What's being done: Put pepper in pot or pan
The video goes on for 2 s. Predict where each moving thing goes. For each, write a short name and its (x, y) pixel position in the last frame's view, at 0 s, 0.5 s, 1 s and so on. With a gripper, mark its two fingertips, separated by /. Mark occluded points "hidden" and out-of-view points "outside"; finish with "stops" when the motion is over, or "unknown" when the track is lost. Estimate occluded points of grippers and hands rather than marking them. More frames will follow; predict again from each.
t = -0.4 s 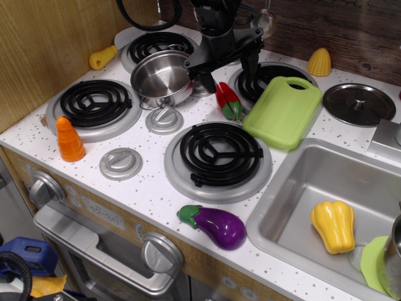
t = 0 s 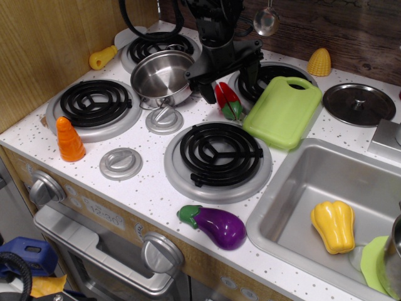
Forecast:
red chili pepper with green stem: (228, 101) (229, 101) (228, 100) (207, 72) (194, 53)
black robot gripper: (211, 103)/(251, 86) (215, 115)/(247, 100) (217, 115)/(242, 102) (195, 86)/(223, 76) (181, 67)/(211, 60)

